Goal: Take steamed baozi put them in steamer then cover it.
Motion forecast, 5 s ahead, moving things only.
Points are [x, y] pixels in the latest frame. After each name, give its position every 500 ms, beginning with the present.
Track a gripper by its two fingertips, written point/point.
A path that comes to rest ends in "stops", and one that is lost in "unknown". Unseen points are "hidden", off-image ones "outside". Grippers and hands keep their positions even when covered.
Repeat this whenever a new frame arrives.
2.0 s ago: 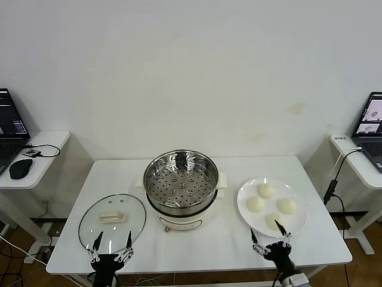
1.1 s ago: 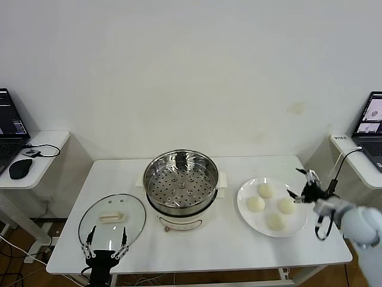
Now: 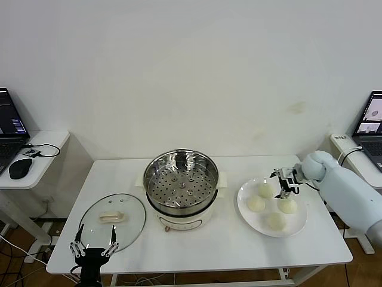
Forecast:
white baozi: [266, 191] [266, 191] [267, 190] [267, 178] [242, 149] [201, 151] [183, 156] [180, 161] [178, 166] stops
robot's left gripper: [82, 225]/[112, 226] [79, 224]/[109, 225] [78, 224]/[108, 225] [77, 224]/[108, 224] [77, 221]/[107, 222] [72, 223]/[102, 223] [71, 222]/[102, 222] [71, 221]/[102, 221] [73, 217]/[103, 218] stops
robot's right gripper: [270, 180]/[274, 199] [265, 182]/[269, 199] [265, 185]/[269, 198] [262, 167]/[267, 181] [227, 138]/[233, 154] [183, 144]/[194, 158] [172, 159]/[186, 168] [171, 159]/[189, 169] [187, 143]/[201, 160] [240, 158]/[250, 180] [268, 183]/[275, 204]

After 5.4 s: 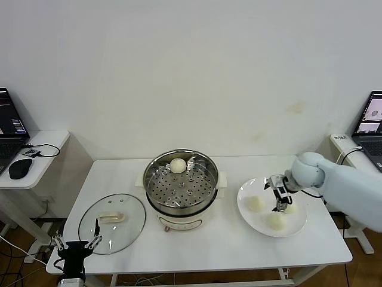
white baozi: [256, 204] [256, 204] [256, 203] [258, 190] [234, 155] [194, 166] [167, 176] [163, 182] stops
robot's left gripper: [65, 219]/[96, 219] [62, 219]/[93, 219] [63, 219]/[93, 219] [62, 217]/[93, 216] [61, 216]/[92, 215] [54, 214]/[87, 213] [52, 215]/[85, 213] [51, 213]/[84, 211] [55, 209]/[87, 208] [62, 211]/[93, 212] [62, 214]/[93, 214]
robot's right gripper: [264, 192]/[271, 213] [257, 196]/[262, 215] [255, 199]/[259, 213] [257, 180]/[260, 194] [226, 147]/[229, 163] [183, 158]/[184, 174] [167, 172]/[168, 188] [167, 169]/[167, 189] [197, 155]/[201, 176] [256, 172]/[264, 194] [279, 198]/[288, 220]

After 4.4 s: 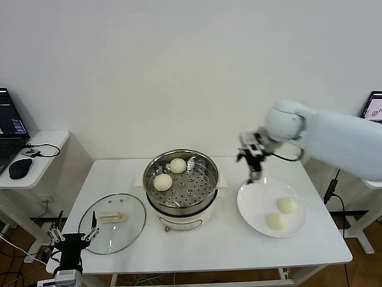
white baozi: [276, 221] [276, 221] [276, 221] [276, 221] [276, 217] [270, 188] [247, 175] [216, 184] [186, 193] [180, 196] [180, 197]
robot's left gripper: [61, 211]/[92, 211] [63, 214]/[94, 214] [58, 216]/[90, 215] [57, 216]/[88, 215] [57, 216]/[88, 215] [56, 215]/[87, 214] [53, 214]/[85, 214] [44, 211]/[77, 210] [42, 212]/[76, 210] [42, 212]/[76, 209] [43, 208]/[77, 206]
robot's right gripper: [246, 167]/[253, 189] [277, 193]/[286, 215] [282, 209]/[290, 231] [276, 213]/[283, 234] [275, 214]/[280, 230] [273, 180]/[277, 196] [225, 150]/[231, 167] [181, 172]/[193, 186] [173, 191]/[189, 200] [171, 187]/[192, 198] [204, 161]/[220, 178]

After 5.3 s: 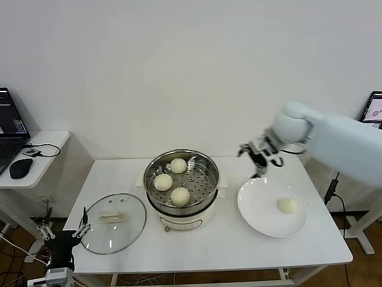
white baozi: [287, 206] [287, 206] [287, 205] [287, 203] [286, 202] [266, 166] [217, 160] [196, 169] [194, 176] stops
robot's right gripper: [244, 160]/[254, 181] [287, 184]/[294, 206] [292, 194]/[298, 214] [287, 198]/[291, 217] [286, 195]/[289, 210] [264, 159]/[268, 175] [215, 149]/[217, 166] [195, 165]/[195, 181] [197, 169]/[196, 187] [197, 155]/[195, 175] [209, 146]/[199, 167]

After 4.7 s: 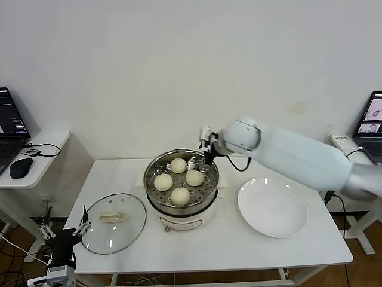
robot's left gripper: [50, 207]/[83, 206] [58, 208]/[90, 207] [64, 202]/[90, 209] [90, 211]/[100, 224] [103, 209]/[109, 223] [109, 199]/[113, 213] [105, 200]/[110, 214] [104, 206]/[109, 220] [105, 200]/[110, 214] [107, 196]/[111, 210] [109, 200]/[110, 206]
robot's right gripper: [200, 150]/[196, 171] [220, 142]/[205, 161] [274, 157]/[250, 166] [323, 194]/[295, 195] [336, 214]/[307, 212] [341, 221]/[311, 220] [338, 224]/[308, 223] [334, 225]/[306, 224] [332, 228]/[304, 228] stops

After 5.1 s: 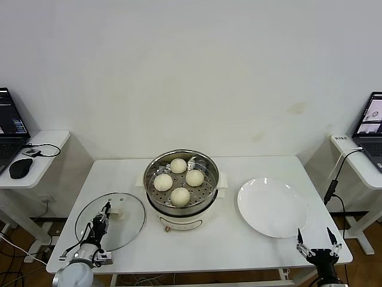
glass lid with cream handle: [110, 222] [95, 215] [96, 189] [138, 179] [162, 173] [175, 174] [180, 178] stops
robot's left gripper: [109, 201]/[110, 205] [95, 196]/[95, 197] [87, 170]/[88, 171] [129, 158]/[130, 160] [163, 148]/[164, 149] [176, 151]/[176, 153] [180, 156]/[180, 157] [181, 158]/[181, 159] [180, 153]/[181, 160] [164, 156]/[173, 173] [123, 185]/[149, 195]
robot's right gripper: [329, 229]/[301, 229] [326, 228]/[298, 229] [317, 228]/[290, 229] [307, 224]/[281, 227] [300, 226]/[274, 230] [295, 228]/[270, 232] [293, 230]/[268, 234] [291, 230]/[266, 235] [290, 231]/[265, 235] [291, 232]/[266, 236] [288, 232]/[263, 237]

